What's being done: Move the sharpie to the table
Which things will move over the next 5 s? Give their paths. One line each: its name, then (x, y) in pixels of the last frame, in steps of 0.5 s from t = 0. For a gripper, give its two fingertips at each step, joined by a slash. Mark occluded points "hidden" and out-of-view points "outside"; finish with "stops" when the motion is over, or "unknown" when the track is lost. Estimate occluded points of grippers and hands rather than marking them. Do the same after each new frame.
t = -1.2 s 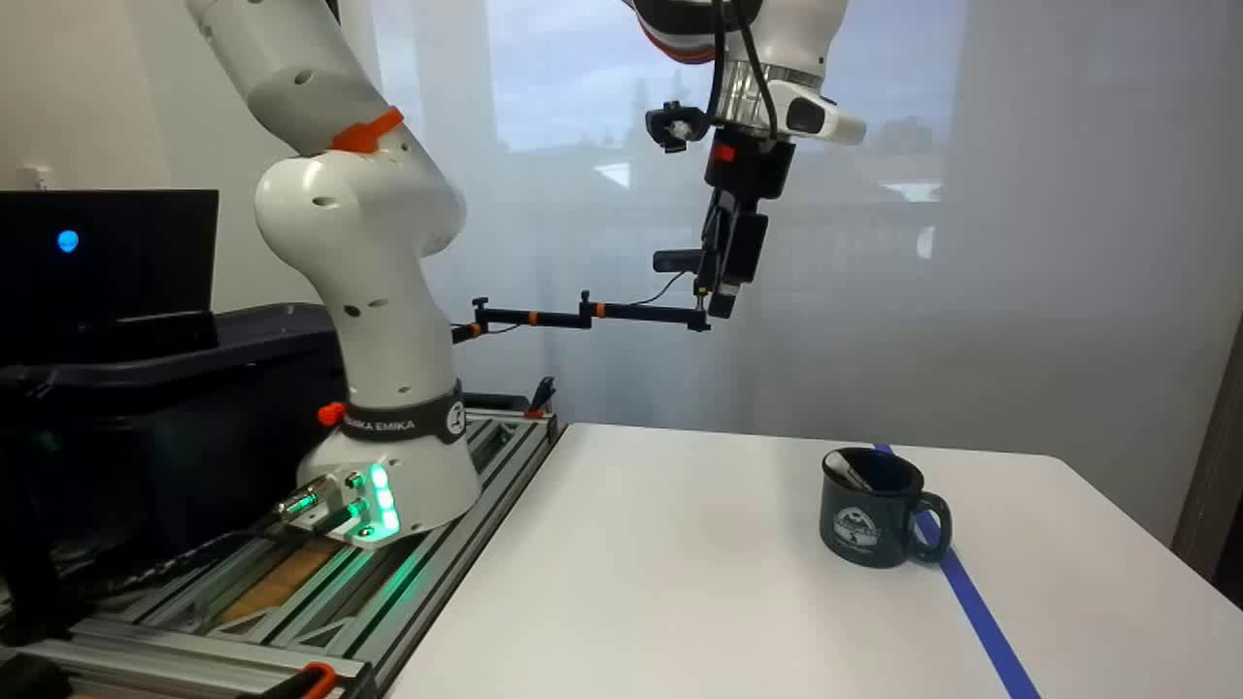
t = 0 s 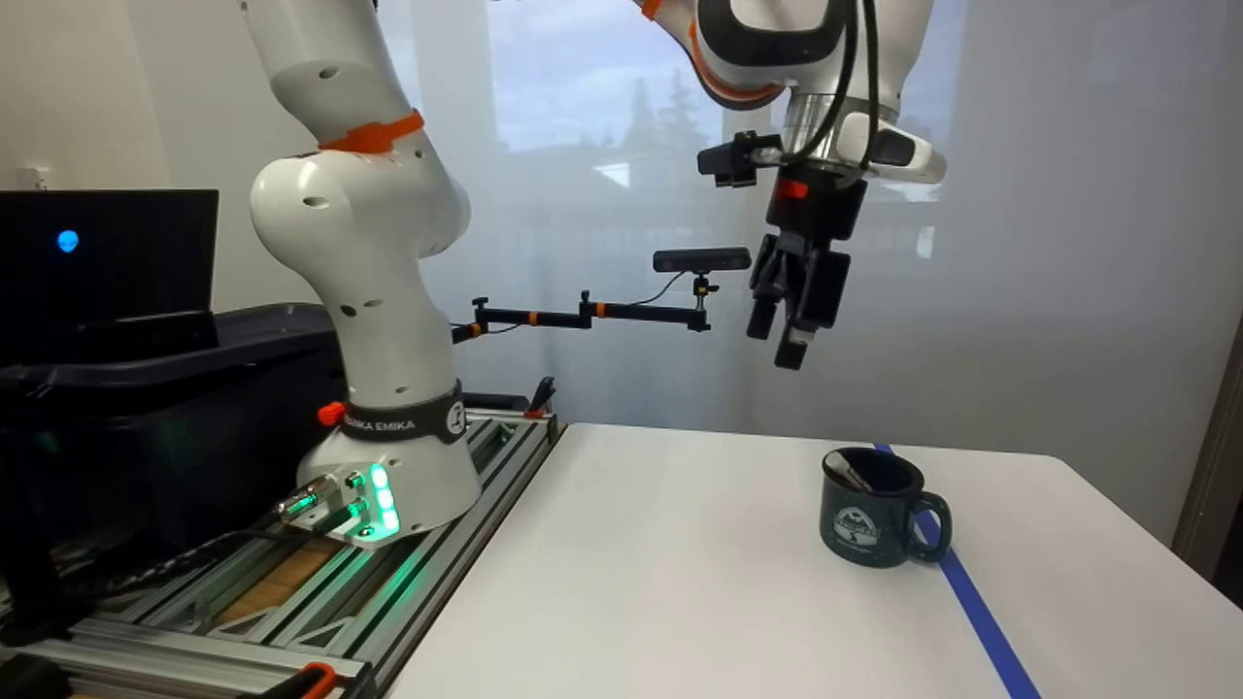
orange-capped marker: (866, 495) (866, 495) (866, 495) (866, 495) (866, 495) (866, 495) (866, 495) (866, 495) (868, 495) (878, 468) (874, 439)
gripper: (787, 368)/(757, 341) (829, 411)/(793, 375) (842, 414)/(804, 378) (873, 426)/(829, 388) (872, 438)/(831, 400) (868, 454)/(833, 420) (861, 465)/(834, 434) (855, 474)/(834, 447) (850, 472)/(841, 461) (870, 444)/(861, 434) (871, 378)/(862, 369)

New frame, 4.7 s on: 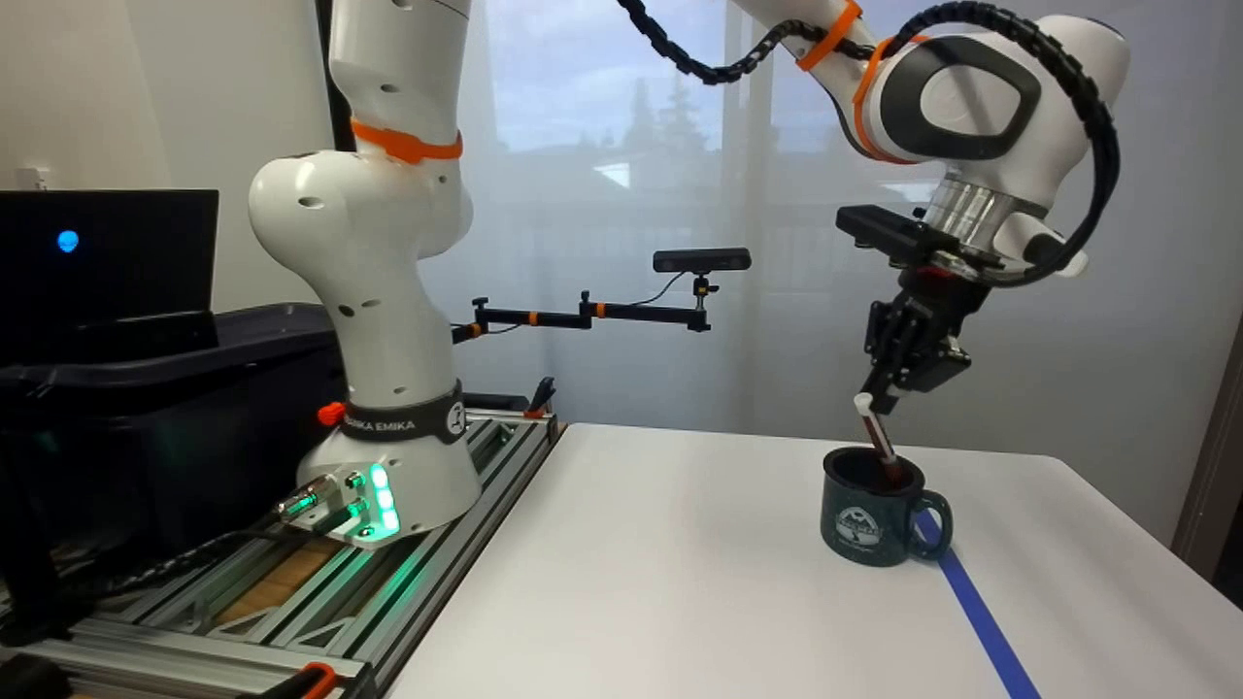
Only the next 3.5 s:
orange-capped marker: (884, 447) (866, 433) (849, 419) (837, 507) (832, 549) (830, 570) (831, 579) (830, 581)
gripper: (879, 413)/(869, 403) (864, 357)/(856, 350) (826, 374)/(824, 371) (802, 462)/(804, 457) (802, 516)/(803, 508) (796, 544)/(797, 533) (787, 554)/(790, 518) (801, 494)/(794, 456)

